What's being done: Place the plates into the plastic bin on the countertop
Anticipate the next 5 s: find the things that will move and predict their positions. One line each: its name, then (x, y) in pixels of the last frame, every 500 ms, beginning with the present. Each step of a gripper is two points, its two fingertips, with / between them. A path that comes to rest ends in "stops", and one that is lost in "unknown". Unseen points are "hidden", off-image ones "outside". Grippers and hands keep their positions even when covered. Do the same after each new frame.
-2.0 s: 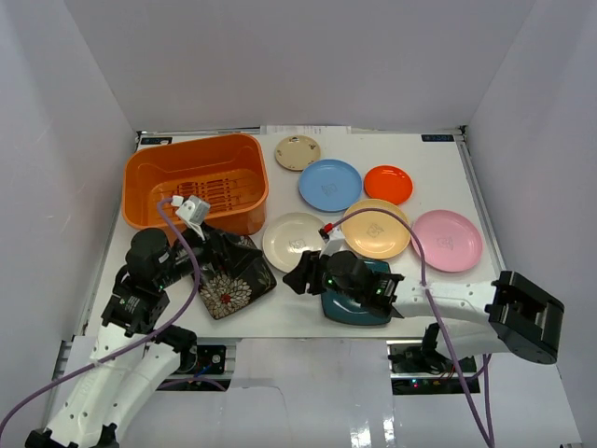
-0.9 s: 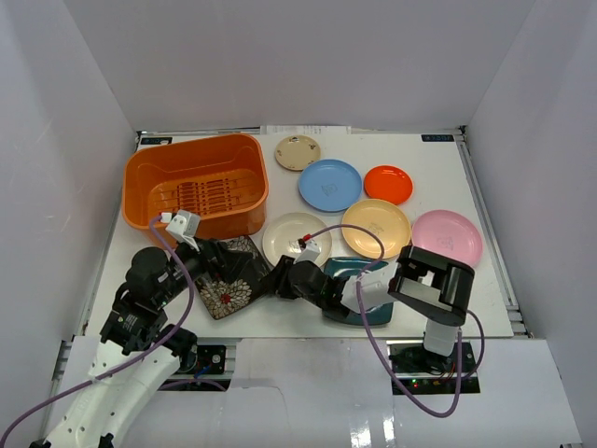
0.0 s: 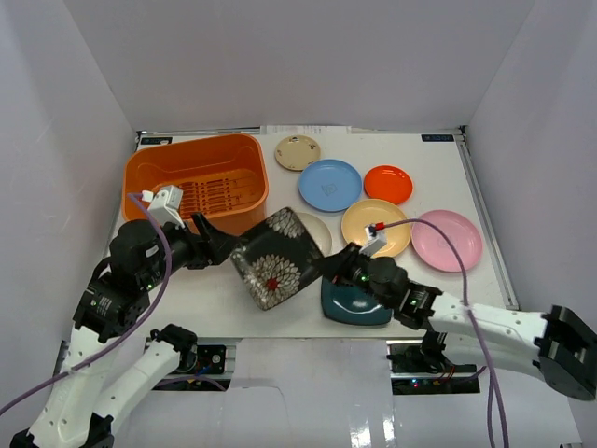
black floral square plate: (277, 259) (307, 210) (298, 214) (296, 211) (288, 190) (212, 157) (202, 172) (211, 188) (211, 194) stops
teal square plate: (356, 291) (356, 291) (356, 291) (356, 291) (356, 291) (356, 291) (356, 291) (356, 291) (356, 291) (350, 290) (338, 290)
robot's left gripper: (219, 240)/(240, 238) (248, 245)/(266, 239) (260, 232)/(273, 228) (268, 222)/(270, 222) (269, 194)/(271, 194) (183, 166)/(184, 164) (172, 172)/(173, 170) (185, 188)/(188, 186) (170, 188)/(188, 169) (195, 170)/(215, 159) (246, 254)/(260, 250)
robot's right gripper: (313, 260)/(315, 260) (342, 220)/(343, 221) (332, 225)/(334, 226) (332, 222)/(333, 223) (322, 220)/(333, 227) (329, 229)/(344, 228) (337, 253)/(356, 252) (354, 266)/(374, 269) (375, 275)/(397, 283) (372, 288)/(388, 295) (361, 302)/(362, 302)

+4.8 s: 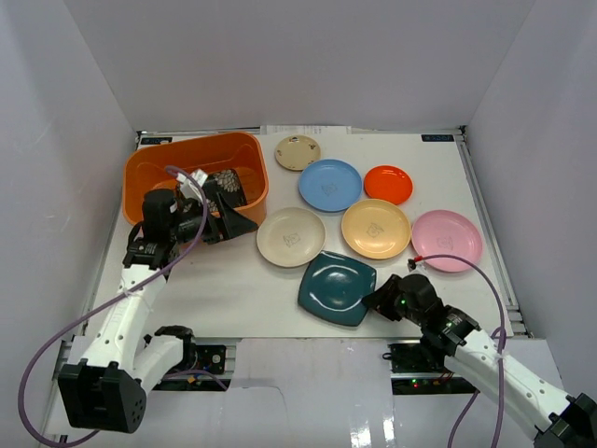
teal square plate: (337, 288) (341, 293) (343, 285) (332, 280) (326, 268) (259, 188) (213, 162) (206, 186) (207, 194) (213, 196) (213, 196)
robot's left gripper: (240, 228)/(256, 224) (253, 283)/(267, 277) (273, 289)/(288, 285) (291, 287)/(300, 283) (297, 277)/(298, 277) (236, 184)/(237, 183) (186, 171)/(187, 170) (187, 195)/(188, 194) (171, 198)/(188, 181) (158, 172)/(180, 157) (286, 207)/(304, 210)
robot's right gripper: (364, 300)/(367, 302) (364, 299)/(364, 299) (374, 287)/(374, 287) (359, 278)/(359, 278) (350, 275)/(362, 279) (345, 256)/(362, 255) (344, 258)/(365, 256) (343, 260)/(365, 257) (345, 261)/(368, 260) (360, 255)/(372, 255) (398, 242)/(405, 244)

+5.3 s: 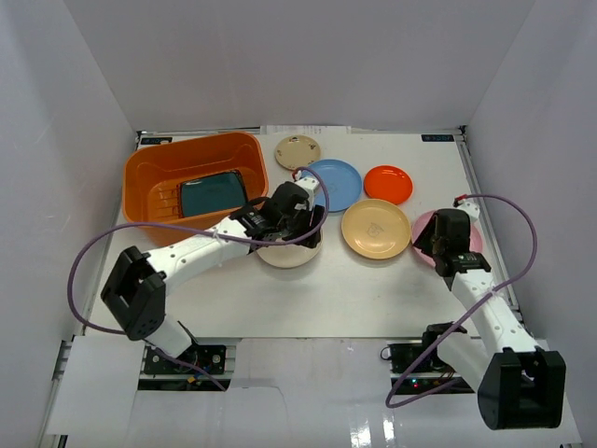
cream round plate: (288, 238) (286, 238) (287, 240) (293, 248) (276, 212) (211, 115) (203, 186) (211, 195) (212, 196) (212, 196) hidden
pink round plate: (447, 241) (447, 241) (450, 251) (453, 262) (453, 262) (452, 260) (452, 260) (455, 268) (426, 249) (326, 162) (234, 168)
robot's left gripper: (298, 231)/(318, 238) (299, 247)/(318, 254) (315, 254)/(318, 255) (326, 263)/(329, 264) (331, 225)/(331, 225) (240, 123)/(240, 123) (232, 182)/(232, 182) (223, 191)/(250, 192) (231, 164)/(260, 166) (224, 159)/(249, 172) (187, 150)/(214, 166)
robot's right gripper: (420, 238)/(432, 244) (412, 251)/(429, 258) (414, 255)/(421, 258) (418, 251)/(418, 251) (408, 253)/(426, 261) (406, 258)/(424, 266) (403, 258)/(423, 267) (413, 262)/(417, 264) (425, 249)/(425, 249) (309, 172)/(309, 172) (210, 188)/(210, 188)

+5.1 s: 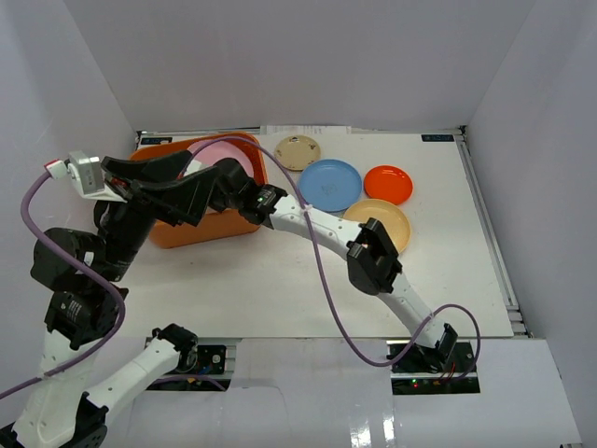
pink round plate: (218, 171) (208, 183) (211, 195) stops
blue round plate: (330, 185) (330, 185) (330, 185) (330, 185) (331, 184) (333, 183) (334, 183) (337, 191) (319, 166) (268, 149) (214, 181)
yellow round plate: (376, 229) (376, 229) (376, 229) (376, 229) (376, 232) (376, 244) (373, 249) (372, 240) (381, 210) (367, 187) (297, 189)
robot's left gripper: (191, 148)/(218, 163) (193, 145)/(222, 154) (259, 158)/(282, 157) (309, 202)/(334, 204) (301, 213)/(324, 211) (291, 218)/(313, 210) (308, 198)/(321, 192) (308, 202)/(308, 202) (308, 184)/(308, 184) (208, 154)/(208, 154) (182, 200)/(182, 200)
robot's right gripper: (201, 194)/(201, 194) (186, 206)/(197, 183) (343, 194)/(345, 194) (408, 231)/(422, 239) (404, 242)/(406, 243) (408, 253)/(409, 254) (405, 257)/(405, 257) (403, 251)/(404, 251) (421, 206)/(421, 206) (420, 187)/(420, 187) (321, 185)/(321, 185)

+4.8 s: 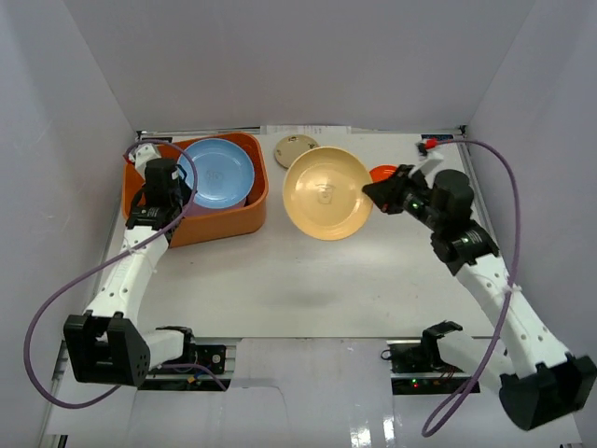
blue round plate: (215, 174) (213, 193) (212, 193) hidden hidden hidden hidden hidden hidden hidden hidden
yellow round plate: (327, 193) (245, 182) (215, 180) (210, 192) stops
small beige patterned plate: (298, 152) (298, 152) (298, 152) (298, 152) (298, 152) (298, 152) (298, 152) (298, 152) (300, 154) (302, 154) (273, 118)
robot's left gripper: (184, 187)/(184, 187) (166, 210)/(179, 200) (147, 158)/(166, 139) (200, 151)/(219, 138) (313, 169)/(329, 160) (321, 177)/(332, 163) (335, 171)/(355, 165) (274, 200)/(300, 205) (245, 215)/(275, 223) (224, 207)/(257, 210) (199, 186)/(232, 187)
robot's right gripper: (365, 186)/(365, 186) (279, 167)/(279, 167) (242, 154)/(243, 154) (248, 168)/(259, 164) (400, 188)/(401, 189) (411, 187)/(419, 193) (372, 178)/(381, 183) (324, 167)/(333, 174) (311, 154)/(316, 159) (329, 162)/(329, 162) (289, 116)/(289, 116)

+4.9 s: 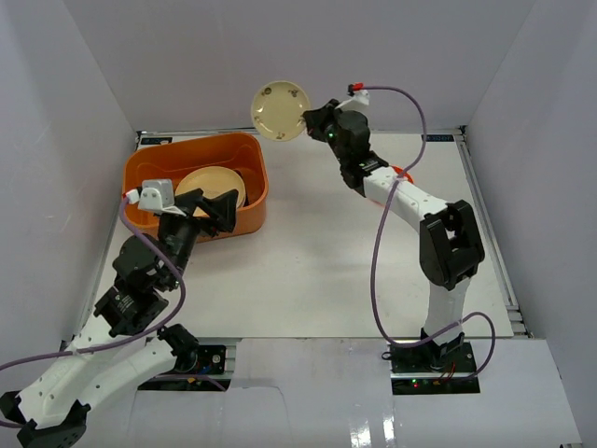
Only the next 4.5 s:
small beige patterned plate: (281, 111) (202, 176) (212, 191) stops
small red-orange plate: (389, 185) (389, 185) (389, 185) (389, 185) (384, 182) (307, 133) (223, 148) (210, 192) stops
robot's left gripper: (203, 188)/(236, 189) (176, 186)/(207, 183) (181, 187)/(213, 185) (202, 192)/(233, 194) (204, 193)/(235, 196) (202, 193)/(234, 195) (181, 195)/(212, 195) (181, 194)/(212, 194) (200, 187)/(232, 189) unknown
robot's right gripper: (306, 113)/(306, 113) (225, 163)/(225, 163) (229, 160)/(242, 156) (405, 186)/(416, 195) (402, 192)/(403, 193) (351, 133)/(351, 134) (242, 140)/(242, 140) (215, 155)/(237, 150) (300, 175)/(328, 163) unknown

